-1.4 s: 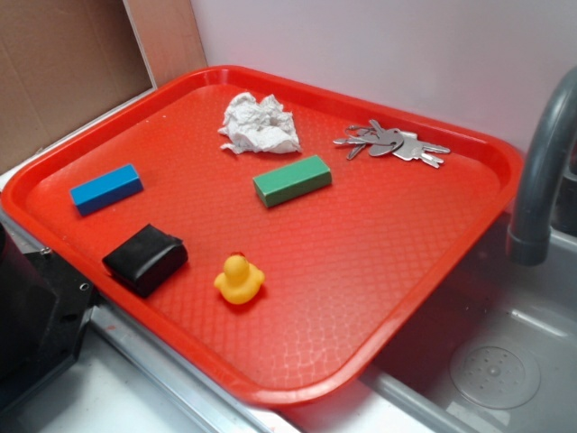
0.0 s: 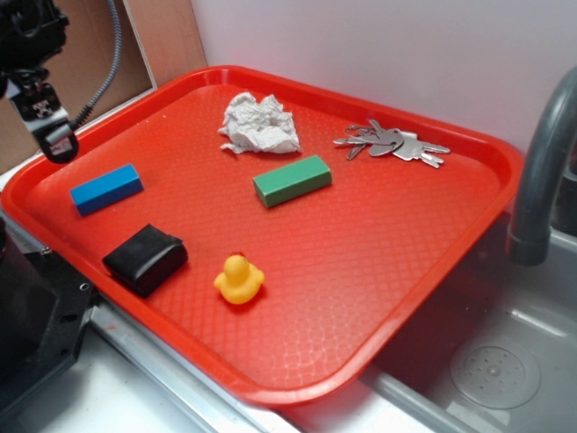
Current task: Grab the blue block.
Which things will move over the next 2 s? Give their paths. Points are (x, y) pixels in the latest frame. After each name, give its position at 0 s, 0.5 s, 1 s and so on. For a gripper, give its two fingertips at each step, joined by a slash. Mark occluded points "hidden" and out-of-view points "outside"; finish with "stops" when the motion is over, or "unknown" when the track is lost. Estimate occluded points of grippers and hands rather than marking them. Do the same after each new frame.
blue block: (106, 189) (106, 190) (105, 191) (96, 130) (110, 38)
black robot gripper: (63, 157)/(43, 110) (92, 202)/(77, 151) (110, 225)/(99, 184) (111, 156)/(99, 130) (147, 52)/(128, 35)

